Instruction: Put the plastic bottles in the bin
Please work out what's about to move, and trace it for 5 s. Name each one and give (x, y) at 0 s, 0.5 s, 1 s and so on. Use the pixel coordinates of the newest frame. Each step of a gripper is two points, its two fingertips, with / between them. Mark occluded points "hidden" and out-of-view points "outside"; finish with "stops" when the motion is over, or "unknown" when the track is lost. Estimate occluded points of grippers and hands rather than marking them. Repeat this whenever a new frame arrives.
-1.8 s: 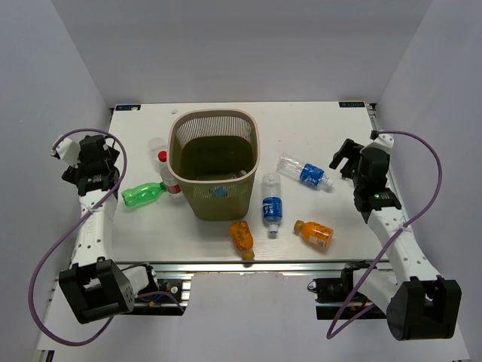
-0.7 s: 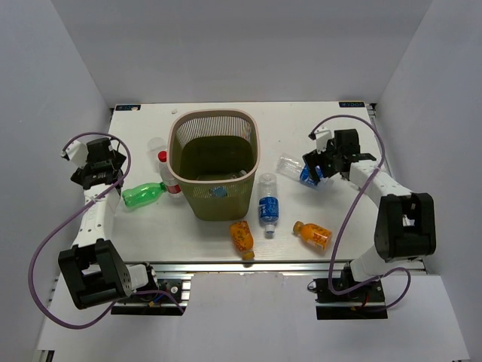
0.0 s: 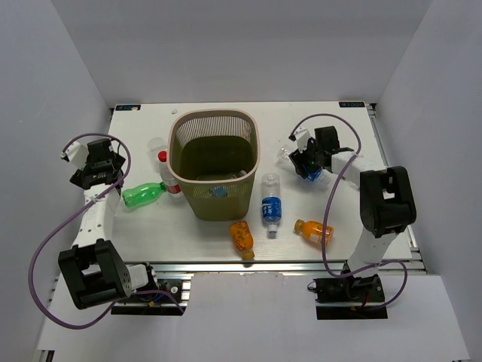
clear bottle with blue label: (303, 167) (274, 105) (218, 131) (219, 172) (220, 190) stops
green bottle: (143, 194) (143, 194) (143, 194) (143, 194) (143, 194) (144, 193) (134, 165) (157, 114) (209, 129) (216, 167) (211, 175)
robot's left gripper: (96, 184)/(110, 162) (95, 184)/(109, 162) (105, 193)/(115, 169) (119, 202)/(126, 178) (136, 202)/(141, 179) (141, 205)/(143, 183) (130, 188)/(132, 171) (140, 88)/(154, 76) (203, 116)/(224, 120) (192, 94)/(217, 95) (122, 113)/(144, 98)
robot's right gripper: (297, 171)/(308, 161) (267, 115)/(281, 98) (218, 148)/(224, 123) (220, 142)/(229, 114) (276, 117)/(301, 100) (314, 130)/(339, 128) (317, 141)/(340, 142) (315, 158)/(338, 161) (283, 177)/(303, 178) (264, 187)/(283, 187) (262, 189)/(278, 190)

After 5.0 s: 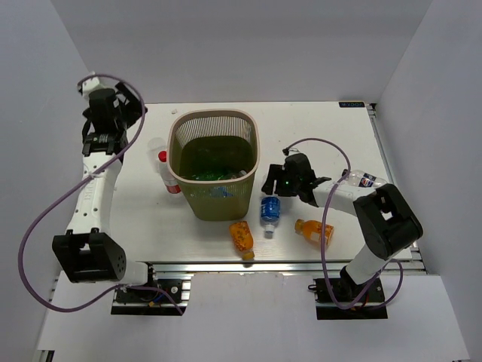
clear bottle with blue label: (270, 204) (284, 151) (253, 123) (224, 141) (218, 162) (215, 165) stops
clear bottle with red label and cap: (169, 175) (169, 175) (169, 175) (169, 175) (169, 175) (170, 175) (169, 174) (161, 166) (152, 135) (175, 107) (210, 149)
robot's left gripper: (119, 119)/(140, 103) (123, 172)/(139, 153) (124, 177)/(139, 157) (125, 177)/(140, 157) (133, 159)/(152, 146) (153, 155)/(175, 149) (153, 161)/(175, 154) (156, 160)/(167, 156) (120, 120)/(133, 113) (162, 83)/(174, 86) (188, 119)/(199, 126)
robot's right gripper: (263, 188)/(277, 189) (279, 152)/(291, 152) (252, 68)/(266, 59) (205, 134)/(222, 111) (212, 125)/(232, 106) (238, 126)/(261, 108) (246, 130)/(269, 114) (258, 138)/(282, 126) (291, 137)/(318, 133) (311, 153)/(335, 153) (289, 190)/(310, 184)

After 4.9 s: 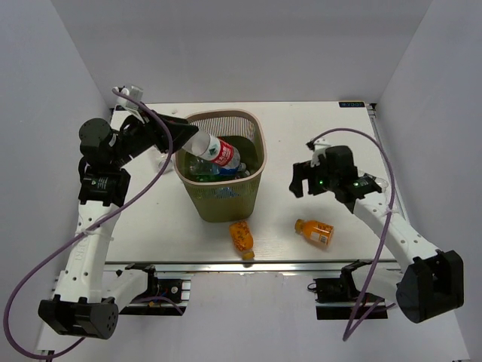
clear bottle with red label and cap: (209, 147) (215, 168) (217, 176) stops
orange bottle: (315, 231) (315, 231) (317, 232) (323, 235) (313, 167) (270, 159) (240, 177) (243, 184) stops
clear plastic jar: (160, 155) (160, 155) (160, 155) (160, 155) (160, 155) (160, 155) (160, 155) (160, 155) (156, 144) (145, 99) (213, 118)
robot's left gripper: (188, 120)/(198, 126) (181, 108)/(199, 112) (146, 93)/(167, 86) (133, 113)/(152, 101) (131, 135)/(148, 119) (131, 149)/(149, 134) (139, 160)/(157, 147) (147, 158)/(164, 146) (150, 156)/(165, 146) (129, 92)/(149, 83) (208, 104)/(227, 109)
robot's right gripper: (290, 187)/(311, 181) (297, 214)/(317, 203) (306, 231)/(324, 215) (317, 247)/(330, 233) (301, 176)/(320, 163) (240, 140)/(248, 114) (226, 150)/(234, 123) (265, 116)/(289, 94) (312, 133)/(337, 131) (311, 153)/(334, 155) (319, 160)/(342, 161)

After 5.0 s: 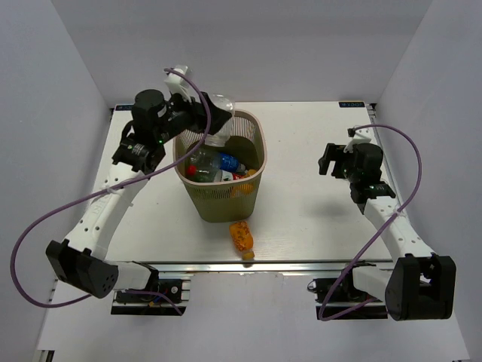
clear plastic jar: (220, 121) (243, 151) (243, 152) stops
small Pepsi bottle with black cap: (365, 182) (365, 182) (365, 182) (365, 181) (366, 174) (308, 110) (249, 142) (213, 173) stops
clear bottle with blue label: hidden hidden hidden hidden hidden hidden hidden hidden hidden (177, 152) (150, 98)
robot's left gripper: (210, 107)/(230, 112) (207, 107)/(230, 113) (142, 110)/(165, 101) (137, 138)/(157, 125) (142, 148)/(161, 135) (150, 164)/(169, 153) (155, 163)/(174, 154) (170, 149)/(188, 144) (183, 157)/(201, 153) (181, 158)/(194, 155) (136, 101)/(153, 95)
robot's right gripper: (320, 161)/(343, 161) (349, 148)/(372, 156) (355, 159)/(377, 150) (361, 190)/(376, 176) (364, 191)/(375, 182) (300, 123)/(312, 109) (225, 139)/(229, 118) (224, 147)/(232, 122) (256, 156)/(271, 129) (263, 155)/(281, 132) (290, 160)/(314, 151)

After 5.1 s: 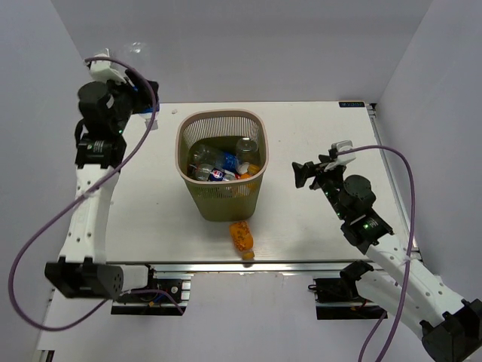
clear bottle with blue label: (144, 85) (214, 110) (238, 152) (241, 159) (241, 159) (241, 159) (241, 159) (242, 160) (242, 161) (248, 165) (248, 164)
orange bottle: (242, 239) (242, 239) (242, 239) (240, 239) (237, 237) (244, 231) (299, 182) (250, 172) (201, 162) (221, 158) (226, 158)
robot's left gripper: (140, 87)/(158, 83) (221, 106)/(231, 116) (222, 119)/(237, 136) (191, 103)/(216, 108) (133, 139)/(153, 123) (136, 156)/(155, 140) (144, 163)/(163, 149) (155, 149)/(172, 138) (170, 140)/(179, 132) stops
robot's right gripper: (293, 162)/(318, 155) (278, 185)/(298, 171) (255, 223)/(270, 206) (239, 238)/(255, 221) (230, 242)/(245, 226) (238, 237)/(252, 224) (289, 182)/(310, 177) (217, 146)/(231, 124) (193, 171)/(200, 143) (201, 165)/(210, 137) (242, 104)/(262, 82)

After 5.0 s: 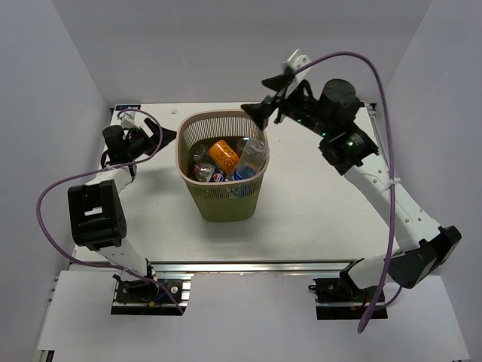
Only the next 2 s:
robot's right gripper: (242, 104)/(262, 82) (292, 112)/(311, 107) (281, 141)/(296, 141) stops

